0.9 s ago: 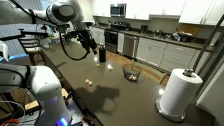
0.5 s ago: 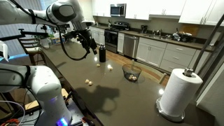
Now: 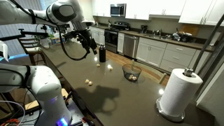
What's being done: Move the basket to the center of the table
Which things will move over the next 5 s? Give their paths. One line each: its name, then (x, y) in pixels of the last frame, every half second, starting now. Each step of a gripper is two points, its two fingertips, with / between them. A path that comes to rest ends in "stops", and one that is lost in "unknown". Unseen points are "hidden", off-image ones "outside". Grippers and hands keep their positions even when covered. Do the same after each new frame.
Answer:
gripper: (96, 54)/(90, 53) (96, 54)/(90, 53) (103, 51)/(96, 50) (115, 48)/(108, 47) (119, 48)/(112, 46) (119, 52)/(112, 50) (121, 57)/(115, 55) (123, 61)/(116, 58) (125, 65)/(118, 62) (125, 69)/(118, 65) (124, 69)/(119, 67)

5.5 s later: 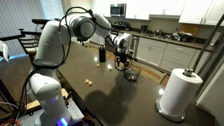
black wire basket with garlic: (132, 73) (131, 73) (130, 73) (129, 70) (125, 68) (118, 70) (112, 74) (107, 75) (104, 74) (104, 73) (103, 72)
gripper: (124, 69)/(119, 67) (123, 71)/(120, 69) (122, 70)/(122, 69) (122, 65)/(122, 65) (118, 63)/(118, 63) (110, 66)/(110, 66) (103, 71)/(103, 71) (98, 73)/(98, 73) (96, 71)/(95, 71) (95, 71)/(94, 71) (97, 69)/(93, 70)

